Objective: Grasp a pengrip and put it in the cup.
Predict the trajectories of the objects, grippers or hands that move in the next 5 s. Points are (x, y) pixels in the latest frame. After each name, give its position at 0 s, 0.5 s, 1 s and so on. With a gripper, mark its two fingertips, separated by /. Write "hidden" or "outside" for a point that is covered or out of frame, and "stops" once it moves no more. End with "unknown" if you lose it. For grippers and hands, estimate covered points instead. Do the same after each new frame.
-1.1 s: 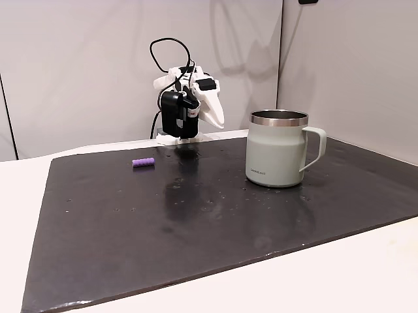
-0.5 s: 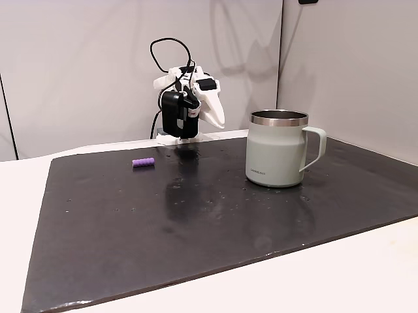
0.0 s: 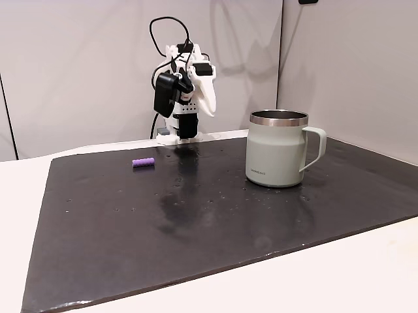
purple pen grip: (143, 162) (143, 162) (143, 162) (143, 162) (143, 162) (143, 162) (143, 162) (144, 155) (158, 112) (172, 70) (219, 59)
white robot gripper: (214, 113)/(212, 116) (187, 88)/(186, 89) (159, 83)/(156, 89) (145, 112)/(143, 112) (142, 144)/(141, 140) (143, 166)/(142, 159) (144, 166)/(144, 162) (144, 156)/(145, 153) (159, 112)/(159, 112) (173, 69)/(172, 70) (220, 57)/(217, 59)

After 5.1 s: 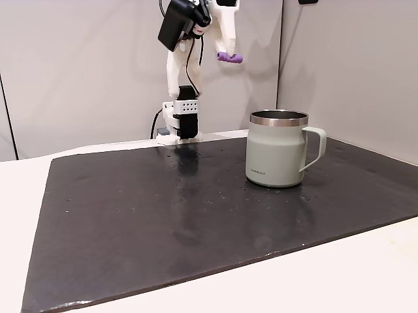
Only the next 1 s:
purple pen grip: (230, 58) (270, 62) (278, 114)
white robot gripper: (231, 56)/(227, 58) (271, 61)/(268, 62) (293, 51)/(274, 68)

